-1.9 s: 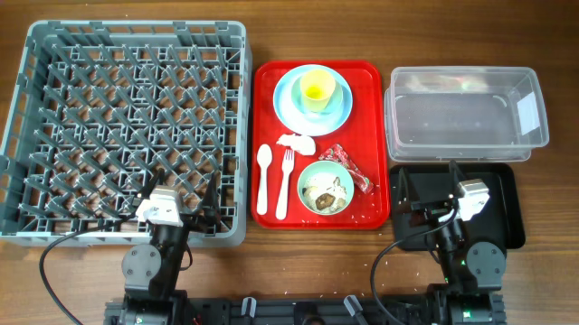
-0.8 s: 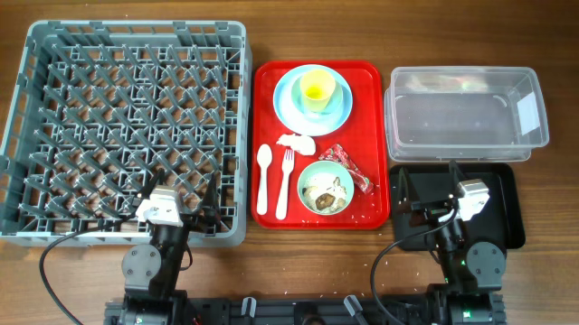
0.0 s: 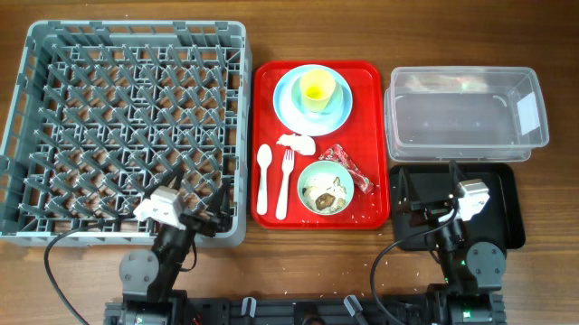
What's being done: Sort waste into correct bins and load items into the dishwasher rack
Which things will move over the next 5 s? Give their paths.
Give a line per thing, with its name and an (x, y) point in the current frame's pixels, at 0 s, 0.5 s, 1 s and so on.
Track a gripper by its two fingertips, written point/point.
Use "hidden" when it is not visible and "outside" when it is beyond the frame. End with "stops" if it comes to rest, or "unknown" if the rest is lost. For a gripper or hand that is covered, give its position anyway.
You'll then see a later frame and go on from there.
mint green bowl: (326, 188) (326, 188) (326, 188) (326, 188) (328, 188) (332, 188) (335, 188) stops
rice and food scraps: (325, 193) (325, 193) (325, 193) (325, 193) (327, 193) (331, 193) (334, 193) stops
robot's left gripper: (180, 168)/(224, 179) (162, 137)/(211, 155) (225, 105)/(236, 101) (271, 168)/(273, 168) (285, 178)/(294, 178) (282, 184)/(287, 184) (293, 189)/(304, 190) (279, 185)/(290, 186) (285, 180)/(291, 180) (280, 164)/(281, 164) (207, 117)/(208, 117)

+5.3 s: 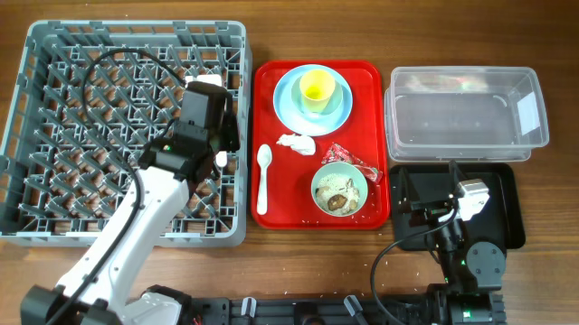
robot's left gripper: (218, 119)/(219, 119) (220, 128)/(234, 129) (228, 139)/(240, 138) (276, 183)/(284, 183) (266, 178)/(274, 177) (262, 172)/(271, 171) (261, 176)/(269, 176) (272, 178)/(279, 178) (274, 178)/(279, 178) (273, 171)/(273, 171) (227, 141)/(227, 140)

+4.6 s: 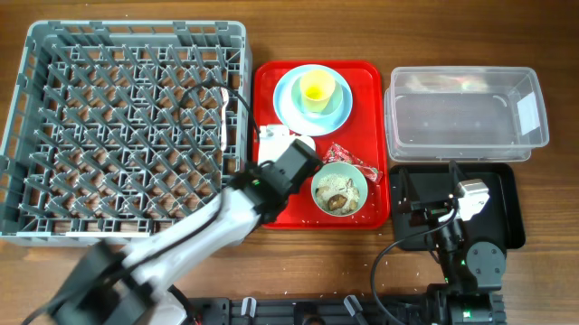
robot's left gripper: (273, 162)/(273, 162) (216, 134)/(216, 134) (222, 125)/(222, 125) (223, 126)/(234, 125) (219, 123)/(236, 122) (228, 177)/(268, 179) (209, 142)/(249, 132) (198, 136)/(238, 125) stops
robot's right gripper: (403, 169)/(449, 162) (403, 169)/(449, 162) (403, 169)/(449, 162) (403, 169)/(449, 162) (403, 169)/(449, 162) (403, 169)/(449, 162) (403, 169)/(449, 162) (402, 168)/(443, 162) (400, 130)/(442, 133) (380, 163)/(380, 163) (377, 178)/(377, 178)

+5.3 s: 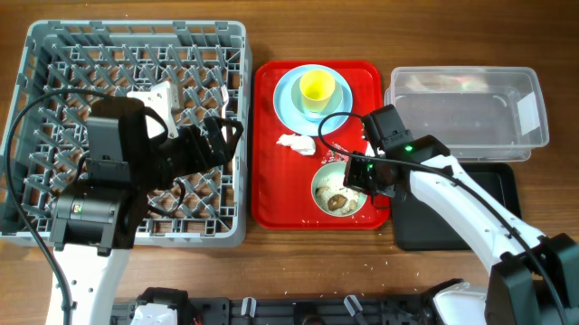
mint green bowl: (339, 189) (339, 189) (339, 189) (339, 189) (339, 189) (347, 187) (370, 184) (442, 189) (453, 183) (449, 178) (448, 175)
rice and food scraps: (337, 194) (337, 194) (337, 194) hidden hidden hidden hidden (466, 202) (453, 208) stops
robot's right gripper: (350, 182)/(350, 182) (298, 196)/(318, 194) (305, 183)/(323, 181) (305, 191)/(317, 189) (310, 195)/(317, 194) (314, 196)/(315, 196) (358, 177)/(358, 177) (451, 171)/(451, 172) (455, 174)/(455, 175) (476, 159)/(476, 159) (473, 162)/(473, 162)

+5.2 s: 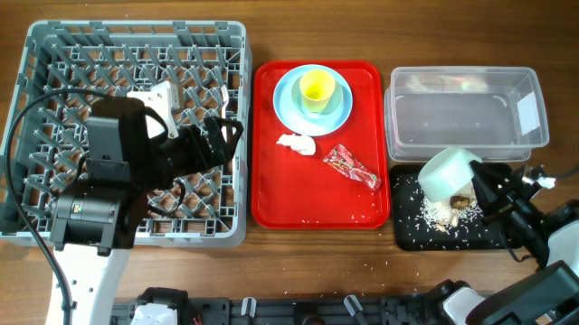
mint green bowl: (448, 174) (437, 181) (426, 187) (411, 185) (395, 180) (354, 185) (313, 190) (281, 194) stops
robot's right gripper: (472, 163)/(472, 163) (468, 166)/(467, 166) (453, 172)/(452, 172) (456, 181)/(456, 181) (385, 177)/(385, 177) (283, 193)/(284, 193) (278, 195)/(279, 194) (273, 180)/(282, 178) (300, 142)/(322, 142) stops

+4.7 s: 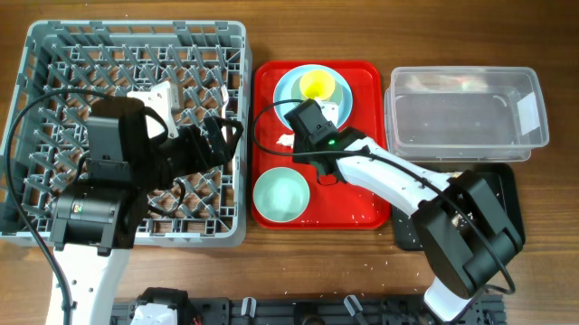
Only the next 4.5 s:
crumpled white napkin: (297, 144) (297, 144) (296, 144) (317, 139) (427, 101) hidden hidden hidden hidden (452, 130)
robot's right gripper: (303, 145)/(320, 146) (299, 142)/(317, 144) (301, 148)/(317, 150) (304, 149)/(304, 149) (442, 114)/(443, 115) (430, 105)/(475, 121) (367, 135)/(395, 132) (329, 171)/(350, 164) (330, 174)/(356, 165) (341, 172)/(341, 172)

